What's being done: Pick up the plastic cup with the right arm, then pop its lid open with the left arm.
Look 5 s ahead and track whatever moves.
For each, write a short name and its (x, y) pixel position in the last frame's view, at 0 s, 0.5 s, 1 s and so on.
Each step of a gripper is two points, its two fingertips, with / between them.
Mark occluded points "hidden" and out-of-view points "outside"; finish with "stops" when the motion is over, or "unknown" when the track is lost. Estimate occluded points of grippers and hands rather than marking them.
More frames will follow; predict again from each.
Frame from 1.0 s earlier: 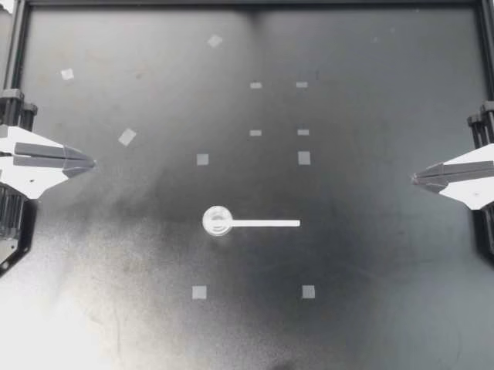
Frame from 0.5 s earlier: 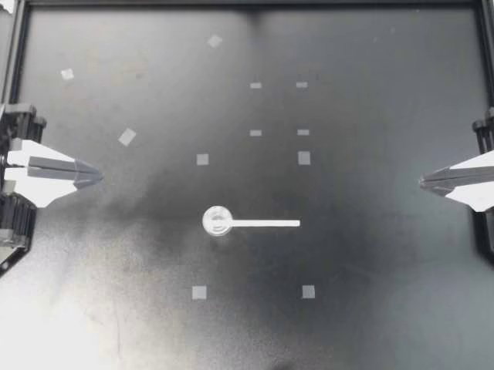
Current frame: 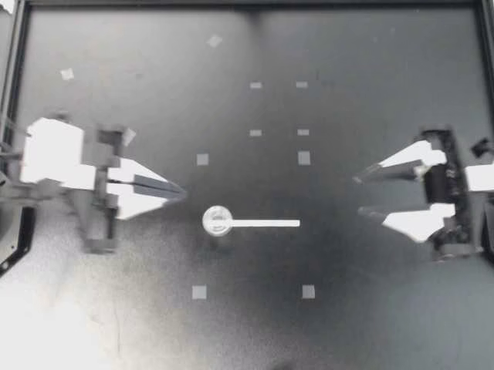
clear plastic cup: (218, 221) (218, 221) (218, 221) (218, 221) (218, 221) (218, 224) (218, 227) (218, 229) (218, 227) (221, 228) (234, 227)
clear plastic lid: (218, 220) (218, 220) (218, 220) (218, 220) (218, 220) (215, 223) (212, 226) (210, 229) (209, 227) (213, 228) (226, 228)
robot's left gripper: (172, 191)/(172, 191) (198, 210)/(198, 210) (199, 215)/(199, 215) (201, 216)/(201, 216) (203, 219)/(203, 219) (202, 220)/(202, 220) (201, 221)/(201, 221) (200, 222)/(200, 222) (199, 222)/(199, 222) (199, 222)/(199, 222) (194, 217)/(194, 217)
robot's right gripper: (370, 215)/(364, 166) (299, 238)/(296, 190) (261, 246)/(263, 203) (241, 239)/(245, 197) (232, 241)/(237, 199) (224, 243)/(229, 202) (222, 243)/(227, 202) (223, 245)/(227, 204) (222, 246)/(223, 217) (224, 243)/(225, 220) (238, 242)/(238, 223)

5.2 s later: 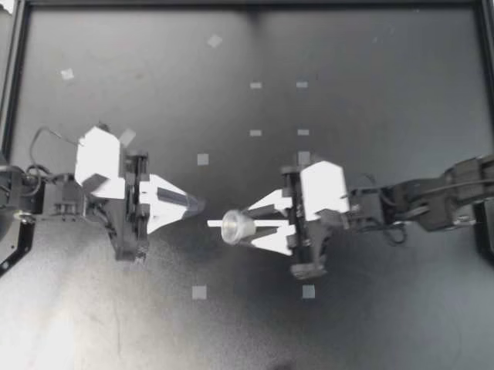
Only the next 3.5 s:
clear plastic cup: (239, 227) (263, 210) (260, 211) (252, 217) (255, 221) stops
clear plastic lid: (232, 227) (259, 210) (257, 210) (252, 215) (274, 219) (292, 223) stops
robot's left gripper: (193, 203)/(193, 204) (199, 216)/(194, 220) (218, 213)/(211, 213) (225, 213)/(215, 214) (215, 203)/(194, 209) (193, 188)/(180, 236) (199, 189)/(193, 248) (201, 189)/(194, 248)
robot's right gripper: (243, 236)/(242, 217) (267, 220)/(265, 198) (262, 221)/(259, 199) (248, 228)/(245, 207) (253, 233)/(251, 213) (254, 238)/(251, 217) stops

